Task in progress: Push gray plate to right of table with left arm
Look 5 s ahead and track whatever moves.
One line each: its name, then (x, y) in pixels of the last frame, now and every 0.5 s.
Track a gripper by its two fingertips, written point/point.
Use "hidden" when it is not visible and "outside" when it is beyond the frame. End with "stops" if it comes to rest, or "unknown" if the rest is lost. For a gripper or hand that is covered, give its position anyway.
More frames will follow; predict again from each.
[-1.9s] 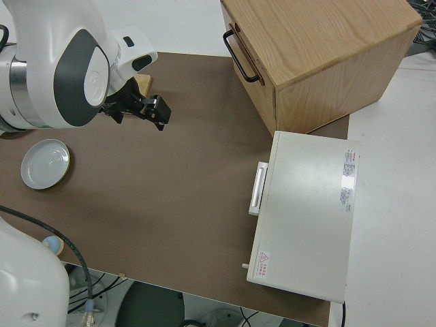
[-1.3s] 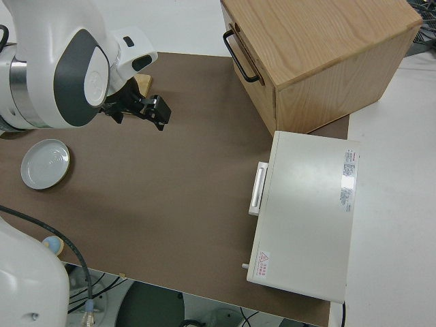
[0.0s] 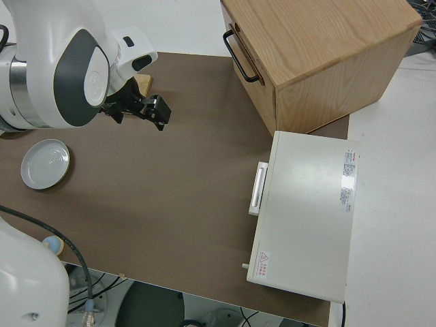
gray plate: (45, 164) (45, 164) (45, 164) (45, 164) (45, 164) (45, 164) (45, 165) (45, 166) (46, 167) (48, 167) (57, 169)
left gripper: outside outside outside outside outside (27, 163)/(7, 163) (27, 164)/(10, 164) (27, 165)/(17, 165) (27, 166)/(23, 166) (29, 167)/(25, 166) (37, 168)/(34, 168)

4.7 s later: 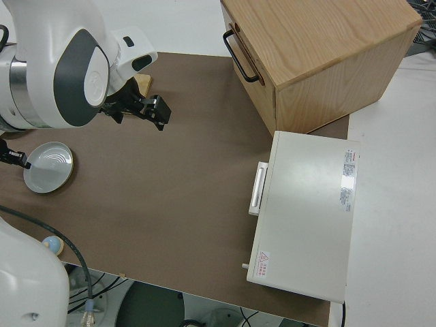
gray plate: (48, 168) (64, 170) (80, 172) (97, 174) (115, 176) (131, 178) (143, 182) (149, 184) stops
left gripper: (29, 167)/(26, 166) (44, 169)/(41, 169) (59, 172)/(55, 171) (75, 174)/(72, 174) (93, 176)/(89, 175) (108, 179)/(104, 178) (120, 183)/(116, 182) (128, 184)/(119, 185) (126, 180)/(110, 183) (118, 173)/(95, 176) outside

